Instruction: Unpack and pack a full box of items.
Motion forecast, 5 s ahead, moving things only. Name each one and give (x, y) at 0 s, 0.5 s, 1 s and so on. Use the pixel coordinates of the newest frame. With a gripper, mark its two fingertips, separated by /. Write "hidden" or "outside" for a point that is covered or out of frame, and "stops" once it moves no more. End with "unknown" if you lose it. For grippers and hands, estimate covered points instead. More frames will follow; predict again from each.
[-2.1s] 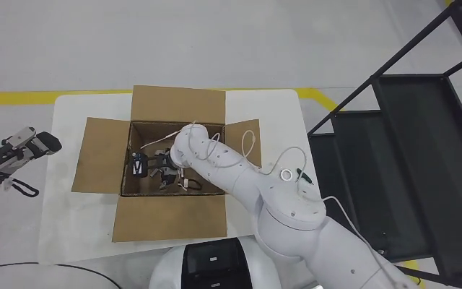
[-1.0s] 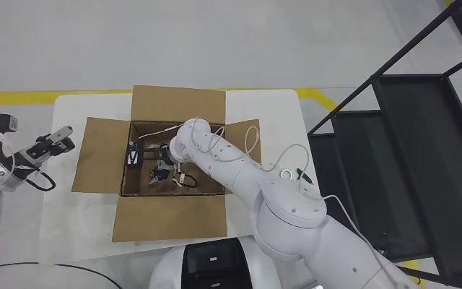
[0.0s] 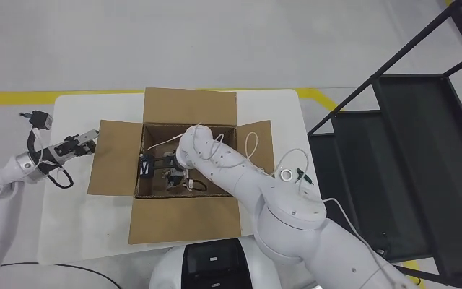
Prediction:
small metal elbow fitting: (165, 174) (165, 174) hidden (173, 171) (172, 167) (167, 164) (164, 163) (167, 165) (171, 168) (175, 171) (180, 170)
robot's left gripper: (98, 141)/(96, 133) (67, 135)/(50, 123) (64, 137)/(44, 126) (62, 137)/(42, 126) (65, 136)/(43, 124) (67, 134)/(45, 123) stops
robot's right gripper: (169, 192)/(169, 155) (169, 184)/(169, 166) (168, 172)/(168, 171) (172, 168)/(172, 167) (169, 163)/(169, 162) (164, 159)/(164, 159) (162, 158)/(162, 157) (163, 158)/(163, 157) (163, 164)/(163, 163) (176, 174)/(176, 173) (198, 161)/(198, 160)

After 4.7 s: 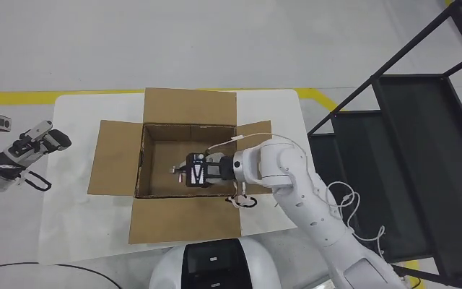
small metal elbow fitting: (177, 173) (183, 168) (188, 163) (201, 160) (248, 168) (302, 180) (299, 197) (296, 204) stops
robot's right gripper: (182, 173)/(182, 172) (198, 161)/(198, 160) (198, 161)/(198, 160) (198, 161)/(198, 160) (258, 168)/(258, 167) (303, 189)/(304, 188) (297, 206)/(298, 206) (298, 207)/(300, 205) (288, 206)/(311, 193) (298, 206)/(314, 185) (298, 206)/(314, 185)

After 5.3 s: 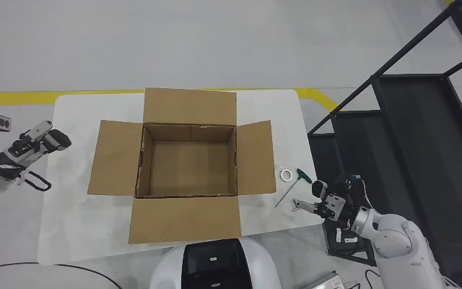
small metal elbow fitting: (296, 204) (296, 204) (296, 204) (296, 204) (296, 204) (290, 205) (274, 206) (259, 208) (250, 210) stops
robot's right gripper: (298, 206)/(314, 185) (298, 206)/(314, 185) (298, 206)/(314, 185) (295, 206)/(314, 187) (284, 216)/(307, 194) (286, 212)/(308, 195) (298, 201)/(302, 198) (301, 199)/(302, 199) (269, 214)/(277, 199) (245, 225)/(261, 192) (243, 220)/(259, 191)

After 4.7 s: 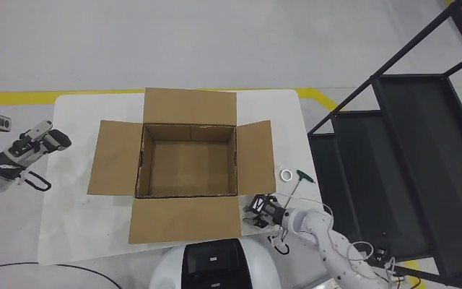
small metal elbow fitting: (250, 210) (250, 210) (258, 207) (291, 200) (253, 181) (221, 169) hidden hidden hidden (217, 150) (217, 150)
robot's right gripper: (243, 223)/(260, 190) (244, 214)/(254, 196) (255, 207)/(256, 206) (302, 194)/(303, 193) (263, 178)/(264, 177) (215, 164)/(216, 163) (194, 175)/(203, 161) (226, 209)/(241, 160) (298, 192)/(318, 163) (294, 204)/(308, 173) (300, 192)/(316, 164)

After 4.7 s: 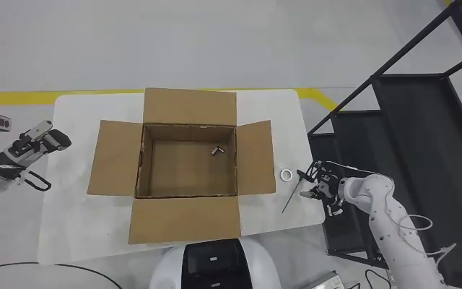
green T-handle hex key: (297, 189) (297, 189) (297, 189) (296, 185) (298, 181) (293, 178) (268, 167) (239, 159) (200, 162) (190, 163) (192, 169)
robot's right gripper: (300, 197)/(317, 168) (300, 192)/(316, 164) (300, 191)/(314, 164) (301, 181)/(308, 170) (309, 170)/(310, 170) (328, 160)/(328, 160) (323, 144)/(324, 144) (256, 146)/(256, 146) (220, 149)/(221, 148) (200, 156)/(211, 144) (219, 199)/(234, 151)

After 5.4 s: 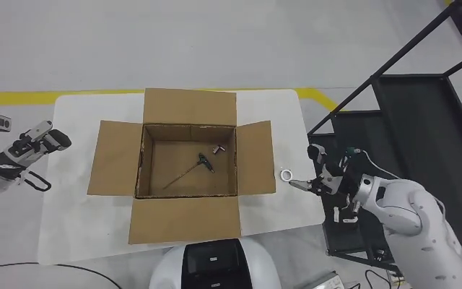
small white tape roll: (286, 175) (286, 175) (286, 175) (291, 170) (299, 162) (308, 154) (308, 154) (308, 154) (305, 149) (303, 143) (302, 140)
robot's right gripper: (288, 186)/(308, 147) (283, 190)/(304, 164) (285, 174)/(299, 166) (285, 174)/(296, 167) (289, 171)/(289, 171) (311, 151)/(312, 151) (311, 151)/(312, 150) (311, 151)/(312, 150) (311, 151)/(312, 150) (313, 148)/(314, 147) (281, 137)/(281, 137)

